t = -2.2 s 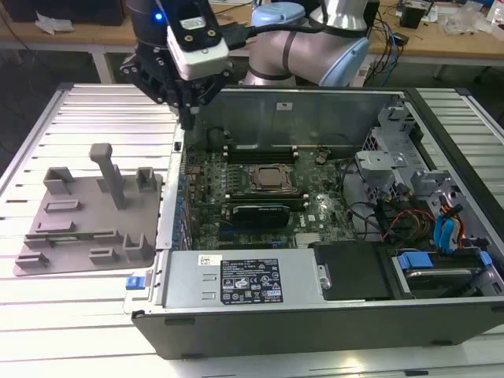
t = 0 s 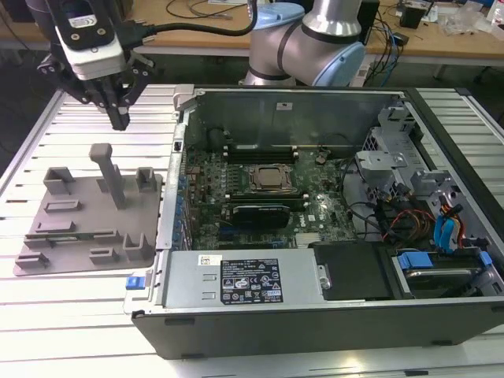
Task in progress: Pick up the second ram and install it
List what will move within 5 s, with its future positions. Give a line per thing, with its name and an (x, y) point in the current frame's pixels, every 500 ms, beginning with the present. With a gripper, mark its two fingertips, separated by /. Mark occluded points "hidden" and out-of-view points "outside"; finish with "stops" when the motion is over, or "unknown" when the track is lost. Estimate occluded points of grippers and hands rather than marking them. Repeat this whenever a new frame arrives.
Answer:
gripper: (121, 133)/(121, 133) (107, 133)/(107, 133) (95, 134)/(95, 134) (86, 134)/(86, 134) (75, 134)/(75, 134) (64, 135)/(64, 135) (51, 135)/(51, 135) (44, 136)/(44, 136) (35, 137)/(35, 137) (35, 145)/(35, 145) (32, 153)/(32, 153)

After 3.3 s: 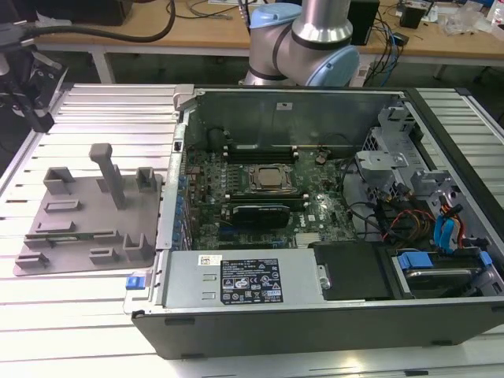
gripper: (46, 136)/(46, 136) (40, 136)/(40, 136) (35, 142)/(35, 142) (32, 153)/(32, 153) (32, 153)/(32, 153) stops

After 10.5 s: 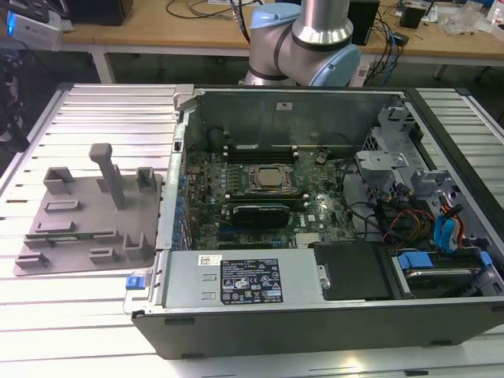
gripper: (21, 155)/(21, 155) (21, 155)/(21, 155) (20, 155)/(20, 155) (20, 155)/(20, 155) (21, 154)/(21, 154) (21, 154)/(21, 155) (24, 151)/(20, 161) (27, 157)/(23, 167) (30, 162)/(26, 172) (32, 165)/(27, 175) (33, 168)/(29, 178)

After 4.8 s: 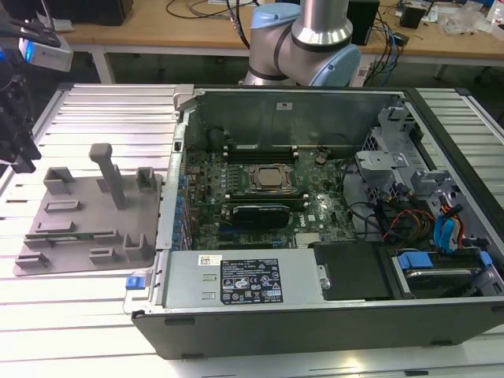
gripper: (33, 167)/(29, 177) (34, 170)/(30, 179) (37, 174)/(33, 183) (38, 176)/(34, 186) (40, 179)/(36, 189) (41, 181)/(37, 191) (42, 183)/(39, 193) (44, 187)/(41, 197) (46, 189)/(42, 199) (47, 194)/(44, 204) (49, 199)/(46, 208)

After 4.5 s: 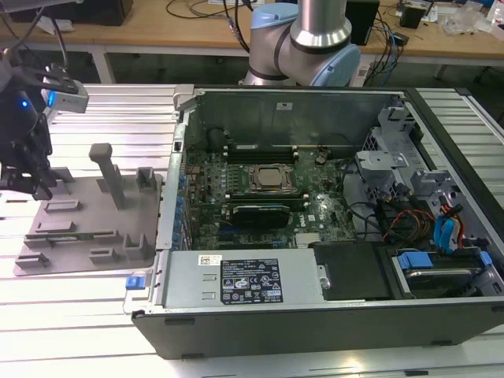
gripper: (47, 194)/(44, 204) (49, 199)/(46, 208) (51, 201)/(47, 211) (52, 204)/(49, 213) (53, 206)/(50, 216) (52, 217)/(49, 227) (58, 220)/(55, 230) (60, 223)/(57, 233) (63, 233)/(60, 242) (67, 237)/(64, 247) (70, 239)/(67, 249)

